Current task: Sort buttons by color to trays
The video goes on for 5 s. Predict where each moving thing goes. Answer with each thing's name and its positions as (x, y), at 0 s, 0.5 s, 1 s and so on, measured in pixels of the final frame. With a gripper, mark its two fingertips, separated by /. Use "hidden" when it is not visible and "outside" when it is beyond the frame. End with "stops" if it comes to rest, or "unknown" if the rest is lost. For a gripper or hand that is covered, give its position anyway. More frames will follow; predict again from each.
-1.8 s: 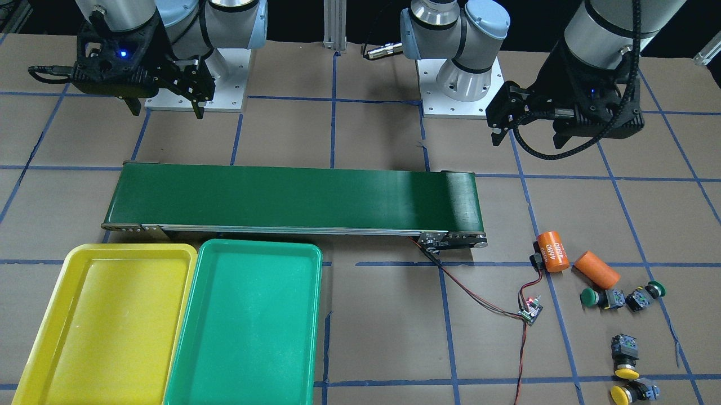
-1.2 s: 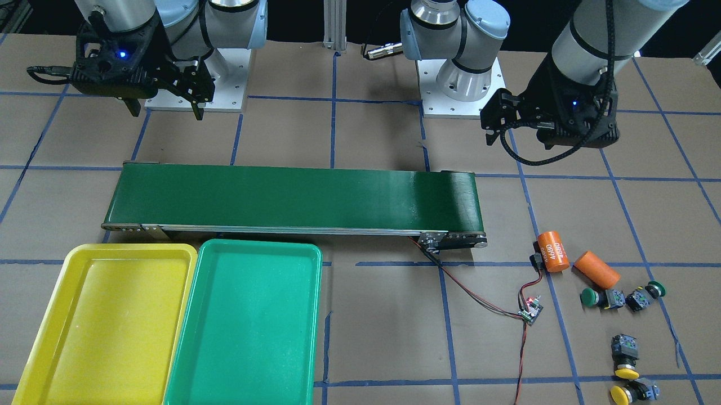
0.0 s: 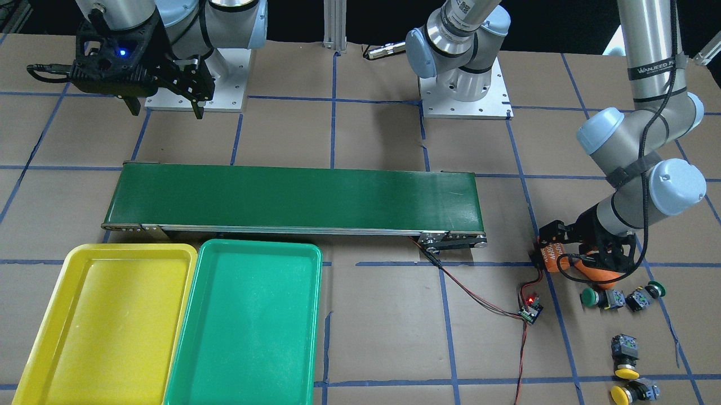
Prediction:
orange cylinder with white numbers: (552, 254) (556, 250) (553, 243) (480, 207) (441, 195) (427, 194) (419, 195) (410, 195) (401, 194) (394, 194) (386, 194)
robot's left gripper: (576, 251)/(539, 245) (563, 254)/(538, 250) (560, 238)/(540, 234) (495, 205)/(477, 191) (445, 196)/(433, 178) (452, 206)/(432, 177) (533, 230)/(503, 198) (607, 262)/(572, 233) (616, 265)/(578, 254) (620, 269)/(585, 272) (608, 273)/(579, 278)

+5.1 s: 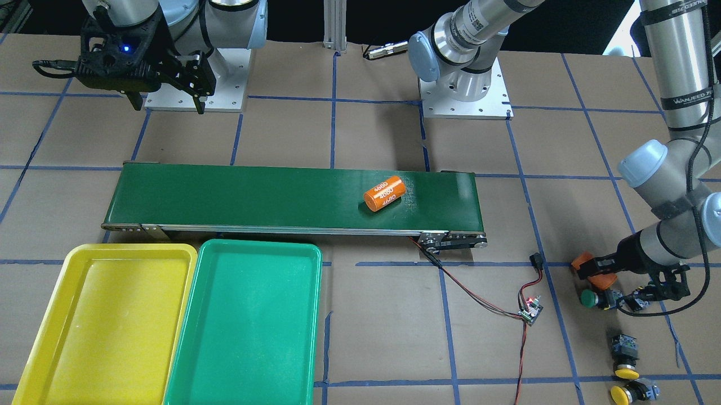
orange cylinder with white numbers: (384, 194) (376, 193) (369, 193) (361, 192) (355, 192) (347, 192) (339, 192) (331, 192) (324, 192) (316, 192) (308, 192)
plain orange cylinder: (594, 271) (549, 250) (504, 229) (469, 212) (443, 199) (432, 198) (423, 198) (415, 199) (408, 198) (401, 198) (394, 198)
robot's left gripper: (605, 272)/(579, 276) (597, 252)/(580, 257) (532, 228)/(515, 238) (458, 199)/(444, 214) (449, 187)/(436, 203) (471, 183)/(446, 210) (578, 205)/(545, 225) (632, 260)/(596, 272) (628, 290)/(590, 295) (621, 295)/(583, 297) (622, 296)/(584, 295)

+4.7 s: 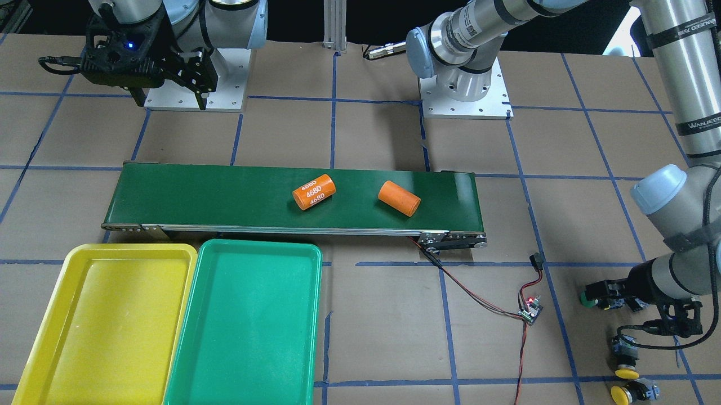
orange cylinder with white numbers: (313, 192) (306, 192) (298, 191) (290, 191) (283, 191) (274, 191) (266, 191) (258, 190) (249, 190) (241, 190) (232, 190)
plain orange cylinder: (399, 198) (391, 198) (384, 198) (375, 198) (368, 198) (359, 197) (351, 197) (344, 197) (336, 196) (327, 196) (319, 196)
green push button: (603, 298) (603, 298) (600, 296) (566, 262) (477, 208) (449, 203) (439, 206) (433, 210) (425, 210) (416, 210) (408, 210)
robot's left gripper: (624, 295)/(585, 297) (619, 297)/(581, 296) (613, 299)/(581, 296) (580, 262)/(547, 259) (486, 206)/(454, 205) (456, 197)/(426, 198) (485, 210)/(446, 213) (594, 241)/(559, 254) (664, 267)/(638, 287) (659, 280)/(636, 301) (653, 284)/(631, 303)
robot's right gripper: (202, 106)/(146, 103) (201, 104)/(145, 100) (203, 101)/(148, 97) (203, 102)/(149, 98) (200, 103)/(146, 98) (195, 111)/(140, 105) (193, 115)/(137, 109) (190, 115)/(134, 110) (181, 118)/(124, 112) (183, 128)/(128, 121) (183, 132)/(130, 124)

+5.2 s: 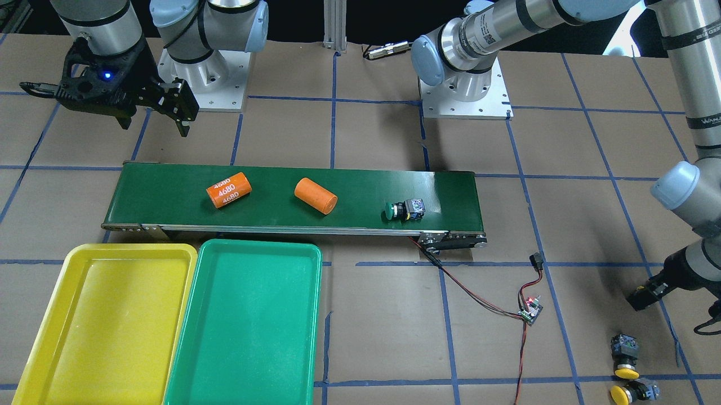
orange cylinder with white numbers: (229, 190) (219, 190) (211, 190) (202, 189) (194, 190) (187, 192) (180, 193) (171, 193) (163, 192) (156, 192) (149, 193)
plain orange cylinder: (315, 196) (307, 196) (299, 195) (290, 195) (282, 195) (273, 195) (265, 195) (258, 194) (251, 193) (244, 191) (238, 191)
green push button: (404, 210) (396, 210) (388, 210) (380, 210) (372, 209) (363, 209) (355, 209) (347, 209) (339, 208) (332, 208) (325, 208)
robot's left gripper: (653, 284)/(632, 301) (655, 285)/(649, 290) (662, 278)/(655, 283) (683, 285)/(663, 303) (680, 288)/(655, 311) (662, 296)/(638, 319) (659, 297)/(635, 319) (665, 298)/(641, 321) (661, 298)/(637, 321) (660, 294)/(635, 316) (661, 293)/(635, 315)
robot's right gripper: (184, 133)/(131, 126) (185, 144)/(132, 137) (209, 144)/(158, 144) (217, 142)/(167, 145) (200, 143)/(148, 142) (199, 144)/(147, 143) (198, 145)/(146, 144) (196, 146)/(145, 142) (193, 151)/(146, 139) (187, 157)/(146, 136) (185, 159)/(150, 134)

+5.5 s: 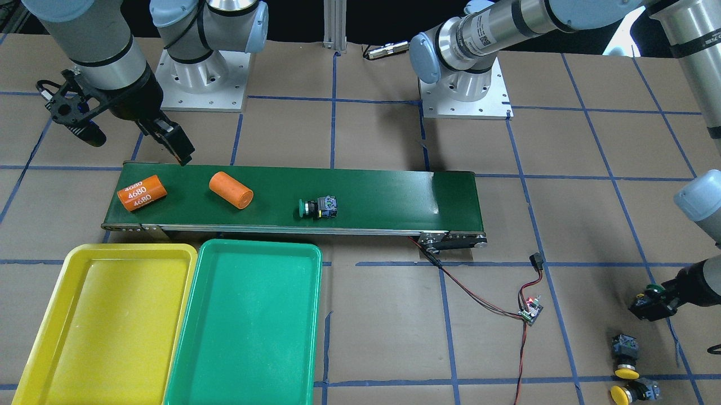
orange cylinder with white numbers: (141, 194) (134, 195) (127, 196) (120, 198) (95, 206) (70, 214) (54, 225) (47, 238) (45, 240) (48, 236) (49, 235)
plain orange cylinder: (231, 190) (223, 190) (215, 189) (206, 189) (199, 189) (192, 188) (185, 188) (178, 187) (171, 187) (164, 187) (155, 185)
green push button: (318, 208) (309, 208) (301, 207) (293, 207) (286, 207) (278, 207) (271, 207) (264, 206) (257, 206) (250, 206) (242, 202)
green push button: (647, 297) (647, 297) (648, 297) (649, 297) (631, 275) (612, 252) (562, 231) (482, 210) (441, 203) (430, 207) (422, 206)
robot's left gripper: (662, 290)/(637, 313) (663, 289)/(638, 311) (668, 288)/(643, 310) (665, 289)/(640, 311) (661, 291)/(640, 310) (653, 276)/(629, 292) (570, 212)/(536, 219) (488, 189)/(454, 190) (457, 203)/(424, 201) (495, 217)/(455, 218) (604, 283)/(561, 281)
robot's right gripper: (185, 161)/(152, 133) (184, 160)/(151, 132) (185, 160)/(152, 132) (189, 160)/(158, 131) (196, 159)/(168, 129) (199, 161)/(175, 128) (215, 169)/(197, 135) (237, 182)/(219, 153) (246, 197)/(229, 168) (249, 204)/(232, 175) (249, 208)/(232, 179)

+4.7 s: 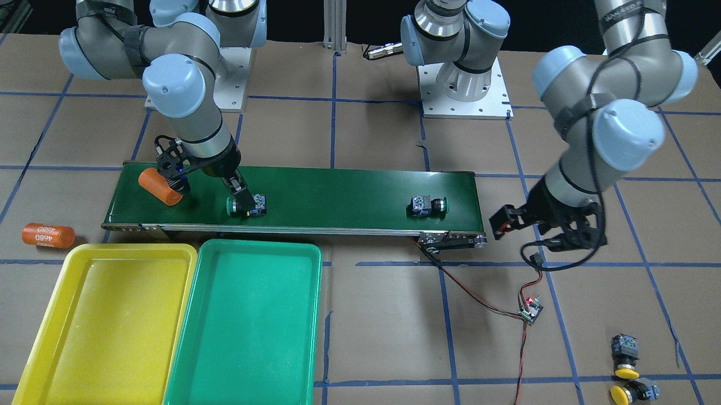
plain orange cylinder: (160, 186) (153, 185) hidden hidden hidden hidden hidden (63, 199) (59, 193) (51, 183) (43, 173)
green push button: (247, 205) (239, 201) (234, 220) (230, 252) (226, 285) (224, 298) stops
green push button: (427, 207) (420, 206) (412, 206) (403, 206) (395, 206) (387, 206) (379, 205) (371, 205) (363, 205) (355, 205) (347, 205)
yellow push button: (625, 356) (625, 356) (624, 352) (623, 346) (621, 341) (582, 312) (518, 267) (453, 222) (422, 202) (414, 201) (407, 200)
robot's left gripper: (535, 232)/(494, 236) (635, 314)/(590, 307) (649, 357)/(605, 347) (640, 366)/(598, 355) (626, 351)/(606, 347) (587, 304)/(567, 302) (493, 231)/(474, 231) (444, 199)/(426, 199) (458, 202)/(424, 202) (558, 262)/(515, 269) (661, 367)/(621, 384)
robot's right gripper: (249, 206)/(232, 177) (249, 210)/(232, 180) (243, 207)/(234, 193) (234, 210)/(233, 209) (226, 259)/(226, 259) (215, 255)/(209, 248) (217, 199)/(190, 169) (218, 178)/(193, 145) (199, 170)/(178, 136) (187, 169)/(168, 134) (189, 169)/(170, 135)

